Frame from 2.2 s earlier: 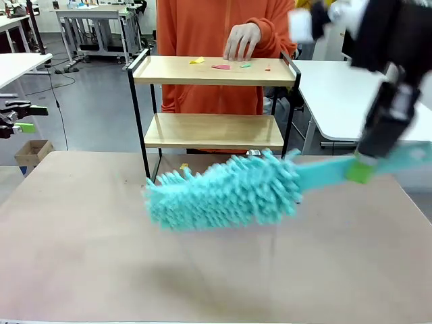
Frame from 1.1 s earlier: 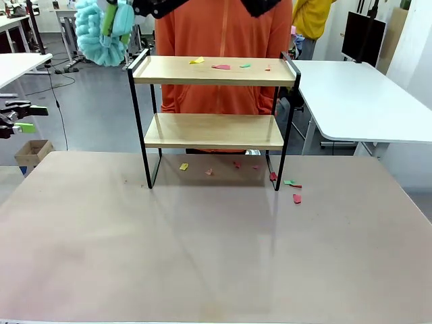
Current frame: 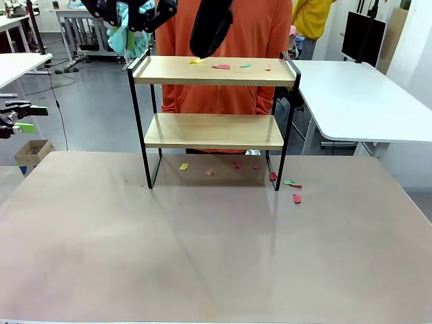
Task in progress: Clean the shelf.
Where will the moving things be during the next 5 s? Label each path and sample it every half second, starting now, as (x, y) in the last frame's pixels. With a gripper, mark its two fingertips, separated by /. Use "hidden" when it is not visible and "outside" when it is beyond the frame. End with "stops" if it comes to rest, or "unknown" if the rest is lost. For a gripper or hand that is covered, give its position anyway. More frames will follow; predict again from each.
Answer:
turquoise microfiber duster: (128, 33) (133, 36) (142, 51) (145, 61) (163, 59) (185, 59) (224, 60) (261, 57) (290, 55) (284, 52) (265, 32)
yellow paper scrap: (197, 61) (197, 61) (197, 61) hidden hidden (198, 60) hidden hidden (260, 119) (257, 120) (257, 120)
long pink paper scrap: (221, 67) (221, 67) (221, 67) (221, 67) (221, 67) (221, 67) (238, 73) (253, 105) (263, 131) (252, 132) (252, 132)
small salmon paper scrap: (268, 68) (268, 68) (268, 68) (268, 68) (268, 68) (268, 68) (268, 68) hidden hidden (297, 163) (297, 163)
robot's right gripper: (130, 45)/(122, 42) (130, 47)/(123, 45) (138, 67)/(132, 65) (137, 76)/(130, 74) (142, 79)/(135, 77) (182, 68)/(176, 66) (226, 79)/(220, 78) (278, 78)/(272, 77) (303, 59)/(297, 57) (301, 70)/(295, 69) (294, 42)/(288, 40)

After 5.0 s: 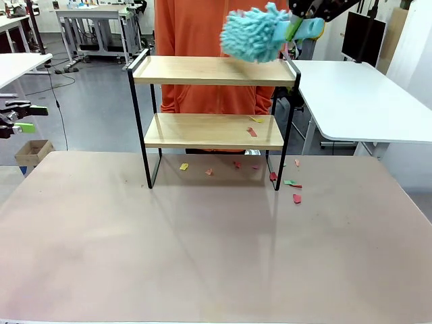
turquoise microfiber duster: (265, 32) (235, 56) (253, 109) (304, 172) (321, 197) (321, 199) (321, 200) (321, 200) (315, 199) (302, 197) (279, 194)
robot's right gripper: (294, 42)/(288, 40) (286, 48)/(282, 46) (341, 111)/(340, 112) (397, 174)/(396, 176) (417, 199)/(416, 202) (415, 199)/(414, 202) (415, 199)/(414, 202) (415, 199)/(414, 201) (415, 198)/(414, 201) (415, 198)/(414, 201) (350, 198)/(348, 201)

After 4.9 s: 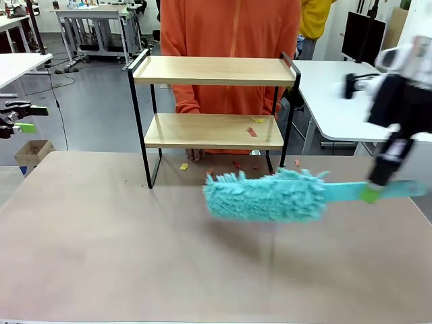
turquoise microfiber duster: (292, 195) (228, 188) (213, 186) (211, 188) (188, 182) (181, 175) (169, 172) (169, 172) (175, 171) (202, 170) (233, 174)
robot's right gripper: (376, 198)/(374, 201) (279, 205)/(274, 206) (256, 210)/(251, 211) (244, 215)/(238, 215) (203, 214)/(198, 214) (181, 206)/(176, 205) (165, 206)/(160, 205) (158, 210)/(154, 210) (166, 206)/(162, 205) (201, 207)/(196, 206) (233, 212)/(229, 211)

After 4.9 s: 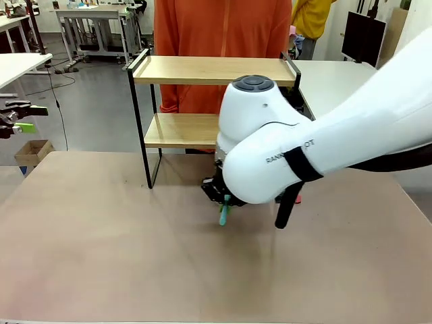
turquoise microfiber duster: (225, 174) (261, 176) (270, 176) (261, 179) (252, 182) (283, 196) (314, 210) (344, 220) (340, 222) (340, 222) (336, 219)
robot's right gripper: (226, 212)/(222, 211) (268, 214)/(264, 213) (279, 212)/(275, 211) (268, 204)/(264, 204) (281, 207)/(276, 207) (311, 209)/(306, 210) (380, 236)/(376, 238) outside outside stops

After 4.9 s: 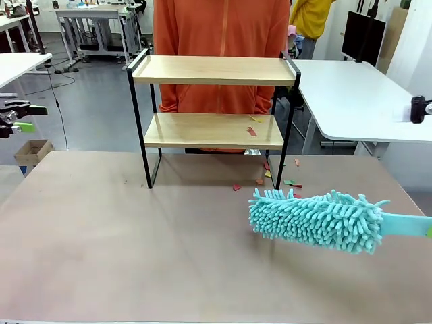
turquoise microfiber duster: (340, 222) (322, 202) (294, 172) (297, 153) (298, 157) (298, 157) (298, 158) (298, 158) (298, 159) (299, 161) (299, 165)
robot's left gripper: (36, 129)/(48, 112) (31, 125)/(43, 108) (33, 136)/(47, 116) (36, 138)/(49, 119) (37, 138)/(49, 120) (61, 131)/(74, 112) (133, 142)/(143, 128) (188, 168)/(192, 150) (209, 180)/(210, 159) (222, 187)/(222, 164) (230, 197)/(230, 172)
robot's right gripper: outside (411, 208)/(411, 210) (383, 174)/(385, 177) (381, 153)/(384, 156) stops

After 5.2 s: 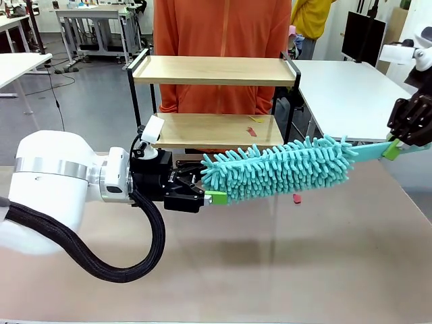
turquoise microfiber duster: (300, 166) (299, 165) (299, 164) (299, 164) (299, 164) (299, 163) (298, 161) (297, 161) (296, 160) (296, 160) (280, 138)
robot's left gripper: (230, 198)/(229, 174) (223, 193)/(219, 170) (227, 185)/(220, 165) (237, 187)/(231, 168) (240, 181)/(235, 167) (244, 175)/(241, 168) (243, 171)/(242, 168) (242, 171)/(241, 168) (242, 171)/(241, 169) (242, 172)/(241, 169) (232, 156)/(231, 154)
robot's right gripper: (383, 155)/(386, 158) (383, 155)/(386, 158) (383, 155)/(386, 158) (383, 155)/(386, 158) (383, 155)/(386, 158) (383, 155)/(386, 158) (383, 155)/(386, 158) (380, 149)/(391, 159) (391, 111)/(411, 119) outside (430, 61)/outside

